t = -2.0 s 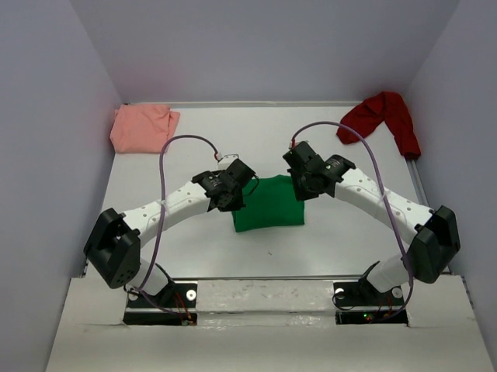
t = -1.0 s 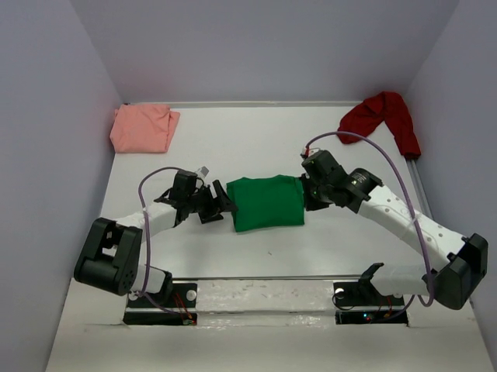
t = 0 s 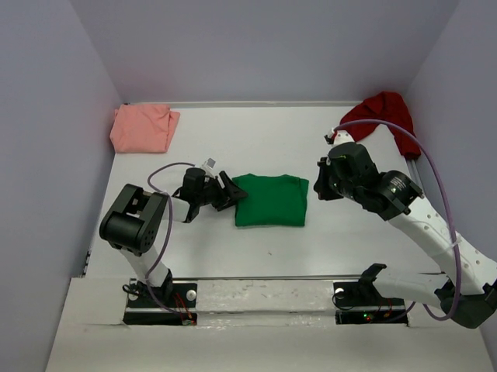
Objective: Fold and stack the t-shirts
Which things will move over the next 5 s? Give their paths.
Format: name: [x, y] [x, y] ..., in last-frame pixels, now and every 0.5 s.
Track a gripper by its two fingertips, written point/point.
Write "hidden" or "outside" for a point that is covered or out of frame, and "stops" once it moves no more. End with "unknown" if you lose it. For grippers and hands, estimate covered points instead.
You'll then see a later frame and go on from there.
green folded t-shirt: [271, 201] [276, 199] [276, 199] [276, 199] [276, 199] [280, 200] [286, 201] [289, 202] [291, 202] [273, 197] [253, 185]
robot's left gripper: [237, 202]/[247, 195] [243, 198]/[250, 193] [248, 197]/[248, 197] [231, 199]/[242, 193] [237, 192]/[250, 186] [239, 194]/[251, 188] [246, 195]/[260, 190] [259, 197]/[267, 195] [265, 195]/[265, 195] [243, 191]/[243, 191] [233, 174]/[233, 174]

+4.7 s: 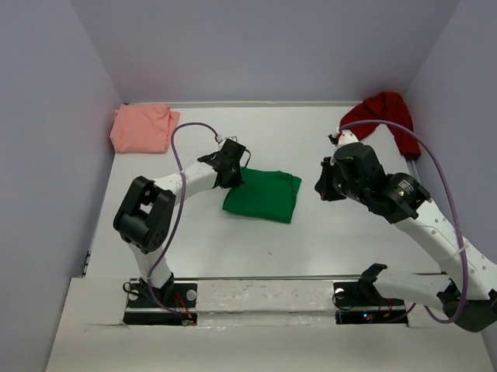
green folded t-shirt: [262, 195] [244, 176] [224, 156] [200, 132] [191, 127] [181, 123] [170, 118] [164, 115] [162, 114] [155, 107] [153, 110]
robot's left gripper: [236, 184]/[236, 184] [220, 160]/[220, 160] [210, 139]/[210, 139] [185, 109]/[185, 109] [174, 110]/[174, 110] [157, 103]/[157, 103] [152, 100]/[152, 100] [142, 100]/[142, 100] [142, 99]/[142, 99] [139, 89]/[139, 89] [133, 94]/[133, 94]
robot's right gripper: [316, 186]/[316, 186] [314, 189]/[314, 189] [311, 192]/[311, 192] [310, 195]/[310, 195] [308, 196]/[308, 196] [304, 199]/[304, 199] [301, 200]/[301, 200] [299, 198]/[299, 198] stops

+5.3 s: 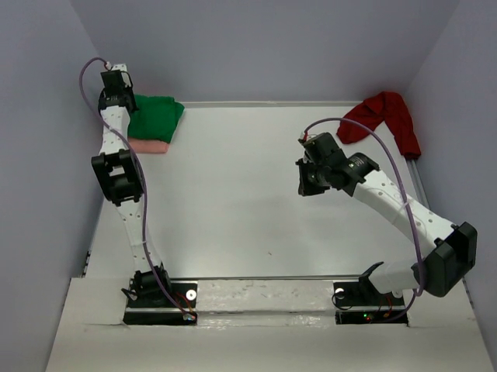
robot's left gripper: [129, 108]/[129, 108] [116, 109]/[116, 109] [114, 117]/[117, 116] [110, 116]/[132, 110] [128, 71]/[154, 68] [159, 94]/[159, 94] [137, 112]/[137, 112] [143, 122]/[143, 122] [143, 127]/[143, 127] [131, 76]/[131, 76] [195, 101]/[203, 100]
robot's right gripper: [300, 191]/[300, 191] [298, 182]/[298, 182] [297, 179]/[297, 179] [296, 181]/[296, 181] [299, 187]/[299, 187] [300, 187]/[300, 187] [313, 192]/[313, 192] [312, 192]/[312, 192] [312, 192]/[312, 192] [311, 195]/[311, 195] [315, 196]/[317, 196]

